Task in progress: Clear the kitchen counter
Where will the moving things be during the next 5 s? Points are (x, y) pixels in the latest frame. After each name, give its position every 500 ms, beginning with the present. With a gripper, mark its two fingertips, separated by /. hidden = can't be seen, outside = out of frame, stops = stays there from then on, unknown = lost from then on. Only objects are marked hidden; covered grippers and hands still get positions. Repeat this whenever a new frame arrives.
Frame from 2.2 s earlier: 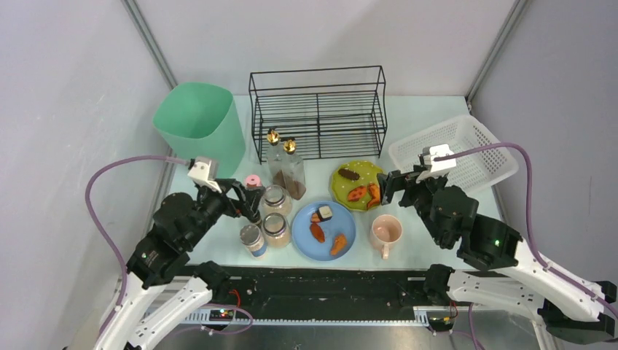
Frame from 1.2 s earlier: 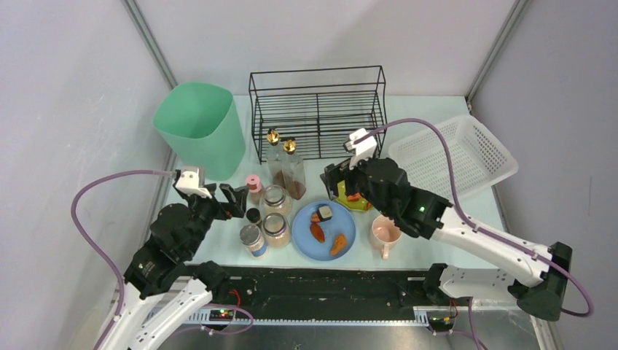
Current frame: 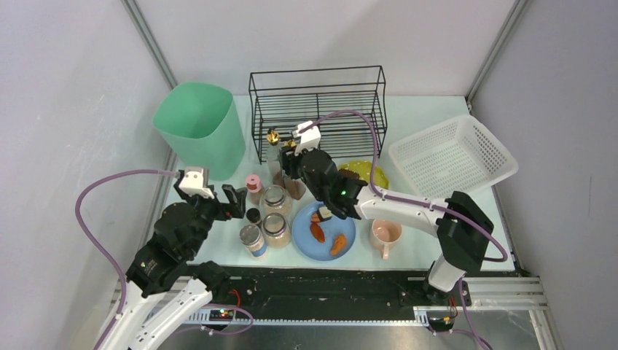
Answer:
glass bottle with gold spout: (294, 171) (294, 171) (294, 171) (299, 160) (318, 139) (338, 108) (342, 76) (344, 50) (346, 42) (347, 44) (350, 52)
robot's right gripper: (280, 155)/(296, 149) (284, 152)/(296, 148) (286, 150)/(296, 147) (285, 146)/(294, 142) (312, 117)/(322, 113) (339, 83)/(349, 78) (338, 55)/(348, 50) (339, 22)/(348, 16) (338, 11)/(346, 4) (341, 14)/(348, 8) (346, 27)/(353, 22)

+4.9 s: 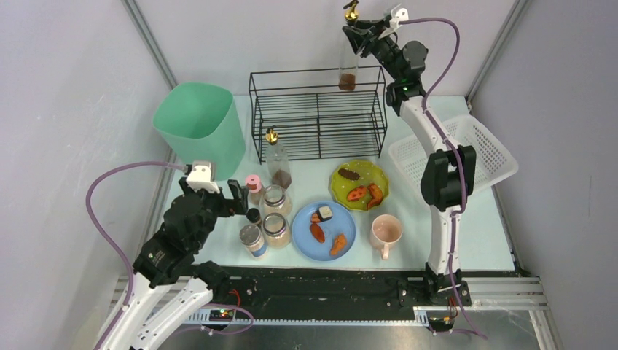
glass bottle with gold spout: (349, 51) (353, 55) (363, 62) stops
robot's right gripper: (345, 25)/(352, 20) (353, 29)/(360, 24) (360, 41)/(367, 37) (361, 43)/(370, 38) (363, 45)/(379, 37) (342, 59)/(360, 45) (295, 115)/(310, 98) (278, 145)/(292, 129) (270, 146)/(286, 132) (266, 144)/(282, 132) (263, 140)/(277, 130)

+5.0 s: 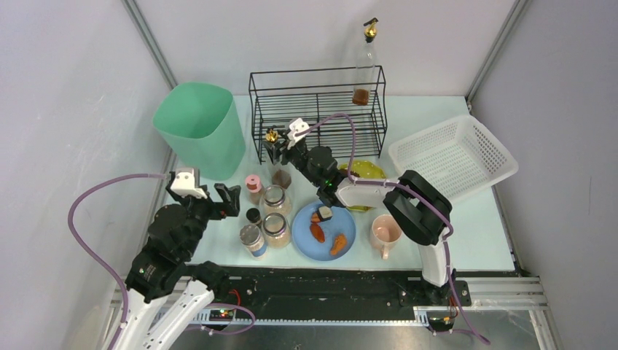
glass bottle with gold spout: (277, 161) (278, 161) (284, 161) (310, 134) (338, 96) (336, 61) (327, 44) (331, 46) (331, 54) (333, 63) (335, 68)
robot's right gripper: (263, 140)/(277, 130) (265, 139)/(272, 133) (265, 142)/(272, 136) (292, 114)/(299, 107) (329, 70)/(337, 63) (326, 26)/(334, 18) (319, 11)/(326, 4) (324, 13)/(331, 8) (323, 24)/(330, 19) (323, 35)/(330, 31) (325, 40)/(333, 36)

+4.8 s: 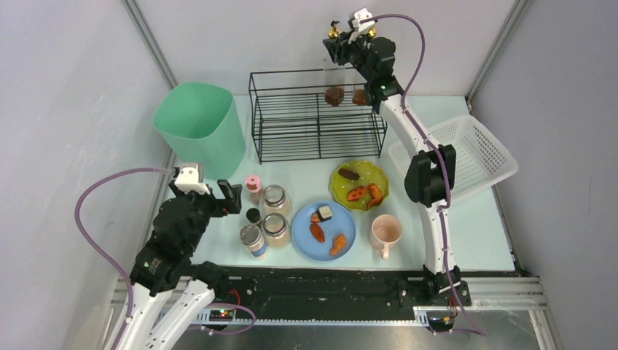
robot's right gripper: (324, 40)/(331, 36) (326, 41)/(335, 36) (323, 42)/(339, 35) (334, 54)/(353, 45) (308, 113)/(329, 95) (296, 162)/(323, 143) (283, 194)/(307, 177) (267, 200)/(290, 186) (260, 200)/(283, 186) (266, 202)/(284, 190) (272, 202)/(289, 190)

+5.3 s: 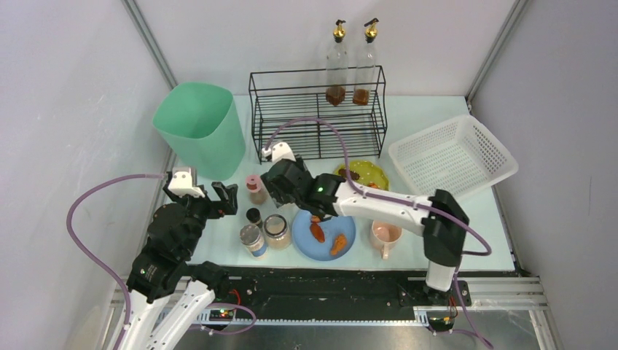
glass jar of pale grains: (285, 193) (325, 144) (348, 110) (362, 103) (365, 107) stops
robot's left gripper: (204, 185)/(235, 184) (205, 185)/(235, 184) (204, 185)/(235, 185) (204, 185)/(235, 185) (205, 185)/(236, 185) (205, 185)/(236, 185) (205, 185)/(236, 185) (205, 185)/(236, 185) (201, 186)/(232, 184) (194, 187)/(226, 183) (192, 187)/(223, 183)
robot's right gripper: (277, 191)/(296, 179) (314, 139)/(337, 132) (342, 92)/(365, 91) (357, 94)/(378, 95) (358, 101)/(379, 101) (358, 101)/(379, 101) (351, 98)/(378, 96) (312, 117)/(340, 108) (280, 183)/(302, 166) (269, 222)/(288, 203) (265, 236)/(282, 216)

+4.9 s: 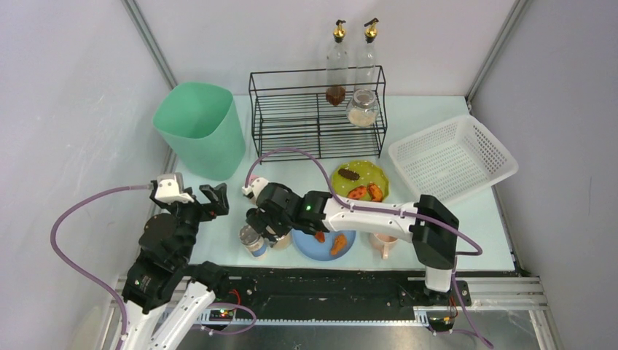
glass jar of beige grains: (276, 230) (276, 231) (276, 232) (276, 228) (287, 195) (307, 136) (320, 107) (327, 107) stops
robot's right gripper: (265, 237)/(282, 216) (266, 237)/(284, 218) (267, 236)/(283, 219) (268, 233)/(283, 217) (274, 201)/(292, 185) (304, 122)/(327, 113) (313, 102)/(334, 96) (321, 101)/(341, 96) stops

